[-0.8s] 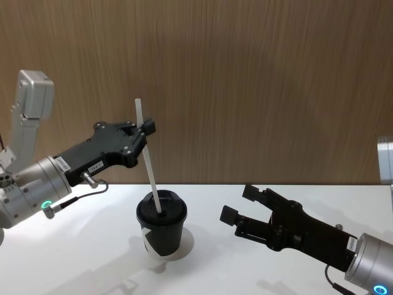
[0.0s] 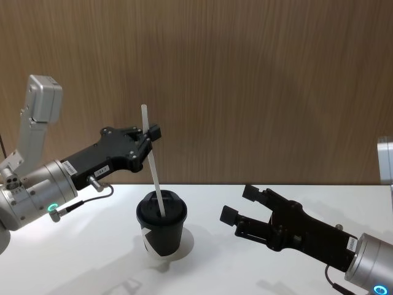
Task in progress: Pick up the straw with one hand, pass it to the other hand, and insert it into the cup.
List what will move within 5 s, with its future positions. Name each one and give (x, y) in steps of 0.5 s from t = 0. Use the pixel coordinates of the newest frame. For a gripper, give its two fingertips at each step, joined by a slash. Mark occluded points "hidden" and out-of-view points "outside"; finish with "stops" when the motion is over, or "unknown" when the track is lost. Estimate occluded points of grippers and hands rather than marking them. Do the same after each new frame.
white straw: (152, 161) (152, 164) (154, 179) (156, 195) (158, 210) stops
robot's left gripper: (157, 126)/(158, 127) (157, 130)/(158, 130) (156, 132)/(157, 133) (153, 127)/(163, 135) (142, 117)/(168, 134) (127, 100)/(160, 122) (108, 97)/(146, 118) (99, 99)/(139, 119) (96, 99)/(137, 119) stops

